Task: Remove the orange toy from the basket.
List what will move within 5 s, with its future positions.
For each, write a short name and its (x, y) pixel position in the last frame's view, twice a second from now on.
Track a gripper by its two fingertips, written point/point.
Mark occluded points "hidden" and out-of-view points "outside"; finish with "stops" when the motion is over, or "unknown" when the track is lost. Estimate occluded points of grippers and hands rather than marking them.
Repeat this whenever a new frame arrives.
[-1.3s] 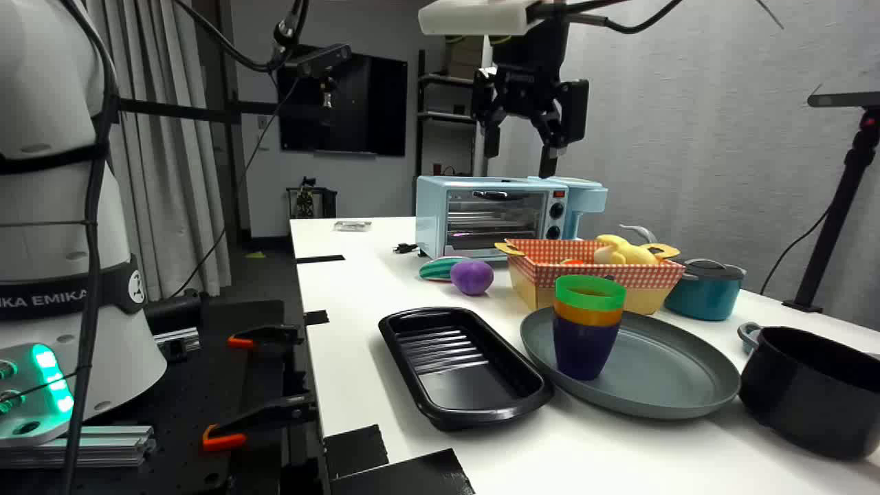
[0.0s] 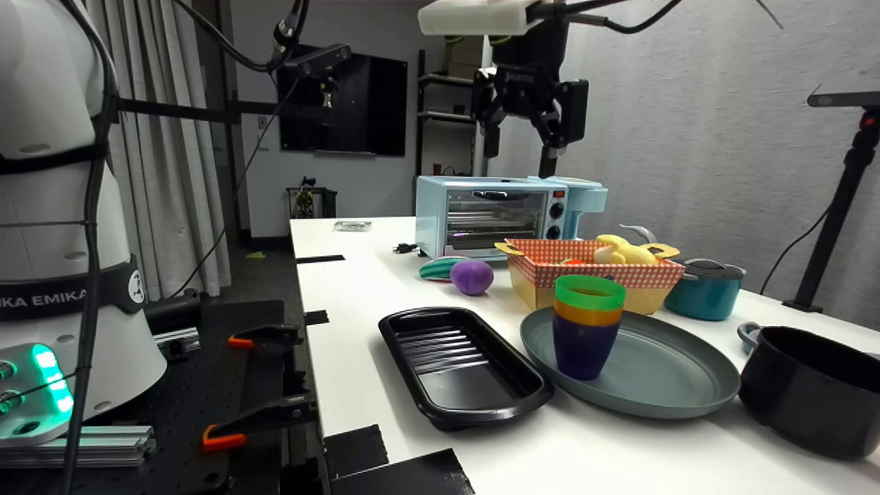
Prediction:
gripper: (544, 177)/(493, 159) (536, 196)/(486, 176) (518, 225)/(470, 202) (500, 241)/(452, 220) (518, 234)/(466, 224) (550, 211)/(496, 212) (564, 200)/(511, 205) (564, 201)/(511, 205) (569, 208)/(517, 212) (587, 222)/(535, 226) (587, 235)/(536, 238)

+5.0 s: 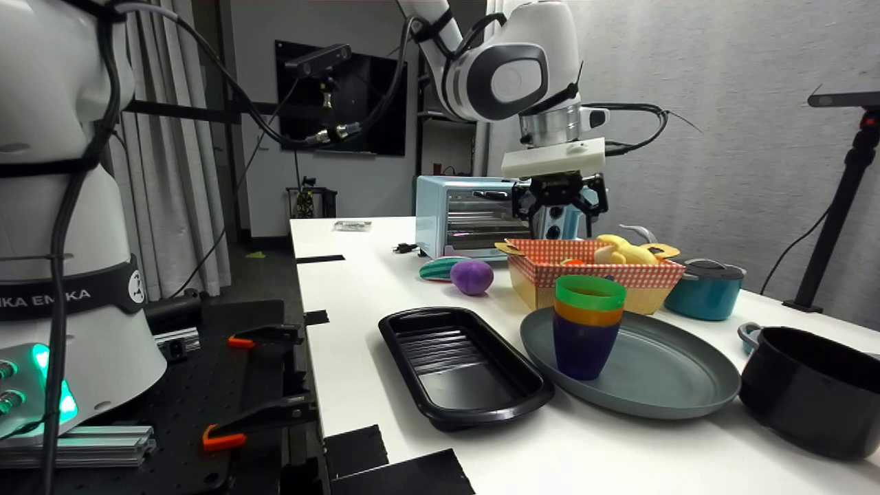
orange plush fruit toy: (579, 276) (579, 276) (579, 276) (580, 276) (584, 250) (612, 215) (647, 187) (672, 199) (653, 229) (661, 352) (679, 366)
gripper: (587, 235)/(536, 238) (593, 254)/(542, 255) (598, 271)/(548, 270) (590, 278)/(567, 277) (584, 248)/(575, 249) (609, 194)/(600, 196) (650, 174)/(639, 179) (669, 187)/(657, 192) (661, 184)/(619, 200) (663, 176)/(599, 200) (658, 178)/(594, 201)

